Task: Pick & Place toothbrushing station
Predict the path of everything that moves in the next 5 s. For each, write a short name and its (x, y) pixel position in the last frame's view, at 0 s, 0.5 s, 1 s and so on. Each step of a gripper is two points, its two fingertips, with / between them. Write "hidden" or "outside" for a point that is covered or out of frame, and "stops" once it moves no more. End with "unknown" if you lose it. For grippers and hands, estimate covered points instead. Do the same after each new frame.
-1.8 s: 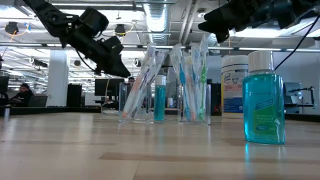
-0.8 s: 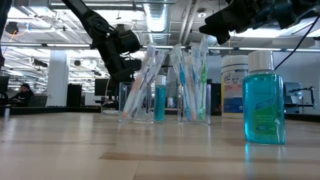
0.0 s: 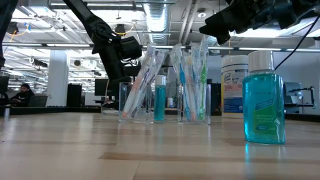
wrapped blue toothbrush: (122, 112) (122, 112) (121, 112) (113, 112) (111, 112) (119, 91) (124, 73) (131, 59) (133, 45) (129, 36) (129, 34)
robot's left gripper: (129, 106)/(130, 107) (130, 106)/(130, 107) (129, 114)/(129, 116) (129, 114)/(129, 115) (129, 112)/(129, 112) (135, 87)/(135, 87) (138, 67)/(138, 67) (142, 50)/(142, 50) (143, 34)/(143, 34) (139, 18)/(139, 18) (132, 15)/(132, 15)

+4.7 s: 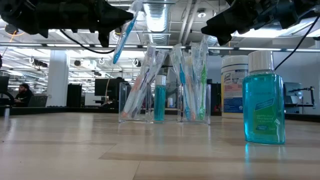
wrapped blue toothbrush: (126, 31) (131, 36) (137, 48) (139, 60) (140, 64) (141, 68) (141, 72) (141, 76) (141, 80) stops
robot's left gripper: (134, 17)/(134, 17) (137, 21)/(137, 21) (143, 30)/(143, 30) (145, 39)/(145, 39) (150, 48)/(150, 48) (149, 49)/(149, 49) (148, 52)/(148, 52) (149, 63)/(149, 63) (149, 64)/(149, 64) (149, 64)/(150, 60) (140, 39)/(139, 33)

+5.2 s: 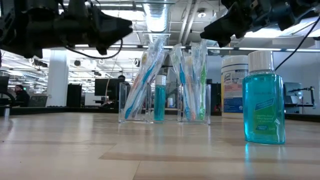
robot's left gripper: (133, 31)/(133, 25) (119, 30)/(119, 26) (111, 40)/(111, 36) (108, 39)/(108, 35) (99, 28)/(98, 23) (97, 34)/(95, 29) (96, 55)/(95, 52) (96, 52)/(95, 49) (96, 50)/(95, 47) (93, 34)/(91, 30) (86, 18)/(84, 12)
robot's right gripper: (204, 31)/(200, 36) (214, 24)/(211, 28) (231, 31)/(228, 35) (254, 27)/(250, 31) (257, 26)/(252, 30) (257, 30)/(251, 35) (256, 42)/(250, 47) stops

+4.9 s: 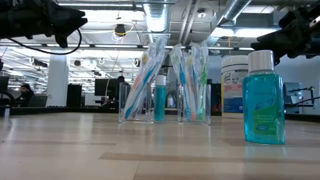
robot's left gripper: (88, 20)/(86, 15) (82, 10)/(79, 4) (81, 9)/(78, 3) (80, 8)/(77, 2) (84, 14)/(82, 9) (90, 24)/(88, 20) stops
robot's right gripper: (255, 42)/(250, 47) (255, 42)/(250, 47) (255, 42)/(250, 47) (255, 42)/(250, 47) (255, 42)/(250, 47) (255, 34)/(250, 39) (274, 5)/(264, 14) (282, 7)/(268, 17) (283, 12)/(266, 22) (267, 38)/(250, 47) (269, 49)/(242, 61)

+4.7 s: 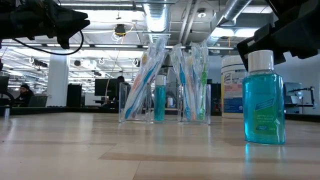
blue mouthwash bottle: (263, 99) (263, 99) (263, 99) (263, 99) (261, 97) (246, 76) (220, 44) (190, 34) (175, 40) (174, 54) (177, 59)
robot's right gripper: (270, 43)/(251, 52) (270, 45)/(239, 59) (276, 49)/(244, 63) (263, 58)/(232, 70) (256, 60)/(241, 65) (235, 48)/(224, 54) (214, 20)/(206, 27) (181, 5)/(178, 12) (166, 22)/(166, 27) (165, 35)/(166, 39) (168, 42)/(169, 45)

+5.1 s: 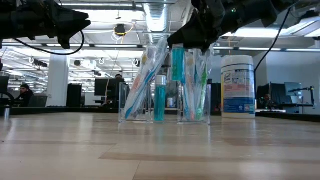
blue mouthwash bottle: (178, 60) (176, 66) (174, 72) (171, 81) (165, 98) stops
robot's left gripper: (91, 22)/(89, 17) (91, 22)/(89, 17) (91, 22)/(89, 17) (91, 23)/(89, 18) (91, 22)/(89, 17) (91, 23)/(90, 18) (103, 52)/(105, 47) (124, 74)/(127, 70) (141, 88)/(144, 84) (147, 98)/(150, 94) (144, 104)/(148, 100)
robot's right gripper: (168, 43)/(169, 45) (168, 46)/(169, 49) (167, 45)/(168, 47) (161, 58)/(162, 60) (161, 58)/(163, 62) (163, 47)/(164, 50) (174, 19)/(174, 24) (199, 15)/(197, 19) (227, 23)/(223, 27) (239, 43)/(236, 44) (247, 52)/(245, 54)

